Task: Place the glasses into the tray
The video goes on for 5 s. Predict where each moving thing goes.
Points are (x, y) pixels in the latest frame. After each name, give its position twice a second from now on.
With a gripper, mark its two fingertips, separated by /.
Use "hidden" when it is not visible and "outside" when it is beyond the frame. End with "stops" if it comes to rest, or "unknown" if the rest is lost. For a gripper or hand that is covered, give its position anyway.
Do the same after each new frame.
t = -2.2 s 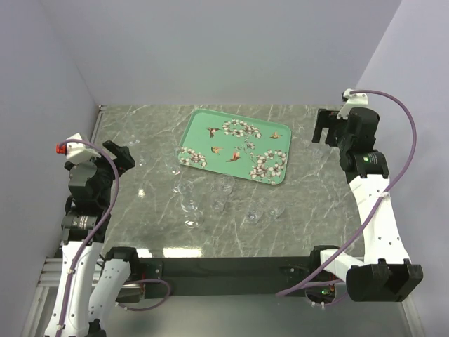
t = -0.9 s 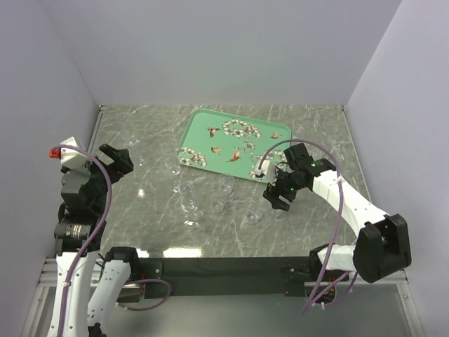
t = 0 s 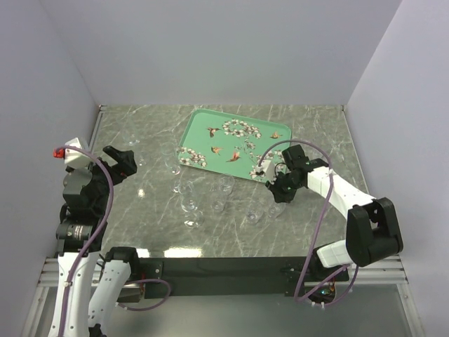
small clear shot glass: (276, 209) (278, 183) (280, 154) (282, 130) stops
clear champagne flute: (133, 140) (133, 140) (133, 140) (133, 140) (133, 140) (133, 140) (133, 140) (133, 140) (134, 140) (138, 137) (144, 129)
robot's left gripper: (107, 162)/(131, 151) (110, 162)/(133, 150) (111, 162)/(133, 150) (113, 159)/(134, 146) (115, 157)/(135, 142) (114, 148)/(134, 132) (111, 133)/(133, 117) (114, 130)/(136, 118) (116, 126)/(134, 118) (119, 126)/(131, 120) (124, 116)/(137, 111)
robot's right gripper: (277, 200)/(277, 200) (270, 161)/(270, 161) (275, 131)/(276, 131) (286, 125)/(286, 125) (286, 127)/(287, 127) (282, 122)/(293, 121) (269, 116)/(281, 109) (263, 129)/(273, 123) (264, 129)/(274, 122) (266, 128)/(277, 122) (268, 127)/(278, 121)

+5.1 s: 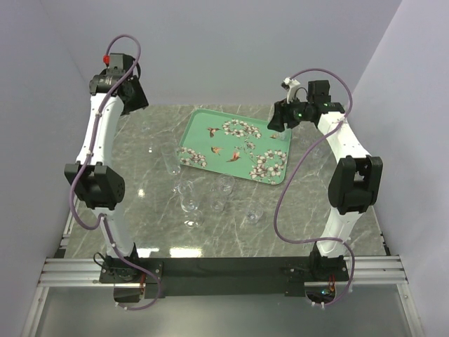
clear champagne flute: (145, 126) (164, 119) (180, 117) (184, 119) (187, 122) stops
robot's left gripper: (130, 112)/(143, 107) (149, 104)/(162, 100) (165, 103)/(178, 99) (177, 107)/(189, 105) (178, 109)/(191, 108) (177, 108)/(193, 107) (174, 104)/(195, 102) (160, 96)/(185, 92) (129, 123)/(153, 114) (112, 147)/(135, 133) (112, 150)/(135, 136)
robot's right gripper: (268, 127)/(279, 121) (269, 127)/(279, 122) (269, 127)/(279, 121) (269, 127)/(280, 121) (269, 126)/(280, 121) (269, 127)/(280, 122) (270, 129)/(280, 123) (267, 150)/(269, 137) (251, 182)/(244, 166) (230, 180)/(227, 166) (226, 178)/(226, 169)

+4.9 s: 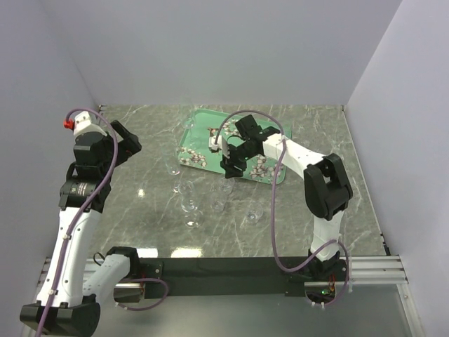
small clear tumbler: (226, 185) (228, 184) (223, 167) (231, 140) (250, 130) (257, 130) (257, 131) (257, 131) (257, 131) hidden hidden
robot's left gripper: (112, 150)/(135, 136) (111, 152)/(133, 137) (110, 153)/(133, 138) (110, 154)/(132, 139) (111, 155)/(133, 140) (113, 156)/(135, 141) (117, 155)/(139, 141) (136, 142)/(158, 134) (158, 139)/(182, 135) (158, 146)/(183, 142) (159, 152)/(178, 150)
robot's right gripper: (225, 178)/(225, 167) (226, 177)/(226, 176) (221, 166)/(221, 166) (231, 130)/(231, 130) (256, 123)/(256, 123) (262, 123)/(263, 123) (258, 123)/(268, 119) (253, 116)/(265, 107) (248, 135)/(258, 123) (248, 139)/(256, 126) (247, 141)/(256, 129)

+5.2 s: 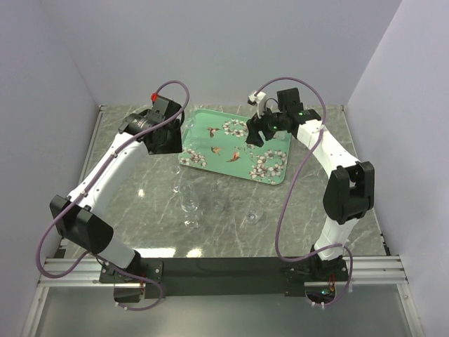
clear champagne flute: (173, 166) (175, 155) (178, 142) (180, 134) (182, 136) (184, 136) (186, 136) (189, 136) stops
robot's left gripper: (162, 152)/(177, 151) (163, 143)/(177, 142) (168, 121)/(182, 121) (170, 117)/(183, 116) (173, 119)/(186, 119) (174, 120)/(187, 119) (176, 120)/(189, 120) (182, 120)/(194, 121) (182, 121)/(197, 122) (180, 122)/(201, 122) (175, 118)/(200, 117)

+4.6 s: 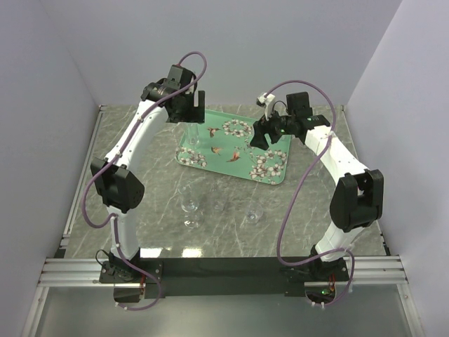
clear wine glass: (189, 203) (189, 203) (189, 203) (189, 203) (189, 203) (189, 203) (189, 203) (189, 201) (187, 185) (192, 161) (208, 147)
robot's left gripper: (179, 122)/(202, 122) (173, 115)/(198, 114) (158, 123)/(184, 124) (167, 157)/(186, 175) (178, 171)/(191, 197) (184, 175)/(194, 200) (184, 177)/(193, 199) (188, 181)/(193, 195) (185, 166)/(191, 180) (190, 141)/(198, 153) (207, 130)/(215, 141)
robot's right gripper: (251, 144)/(261, 132) (251, 145)/(260, 132) (256, 165)/(255, 145) (257, 184)/(253, 163) (258, 189)/(255, 168) (258, 191)/(255, 169) (258, 190)/(255, 169) (258, 190)/(256, 169) (258, 189)/(256, 167) (259, 180)/(261, 160) (262, 175)/(266, 156)

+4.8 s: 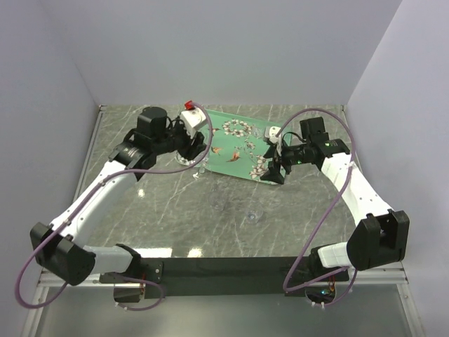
clear wine glass: (201, 152) (214, 142) stops
robot's left gripper: (200, 134)/(208, 146) (213, 123)/(221, 133) (217, 120)/(226, 130) (216, 120)/(226, 130) (215, 115)/(228, 129) (209, 101)/(226, 117) (181, 92)/(206, 110) (151, 148)/(176, 151) (155, 162)/(178, 158) (164, 166)/(185, 161) (172, 171)/(192, 166)
robot's right gripper: (260, 177)/(264, 157) (263, 174)/(267, 155) (264, 174)/(268, 155) (264, 174)/(268, 155) (264, 174)/(268, 155) (264, 172)/(268, 153) (281, 159)/(289, 143) (309, 136)/(321, 135) (325, 142)/(332, 143) (327, 147)/(329, 147) (327, 149)/(327, 149)

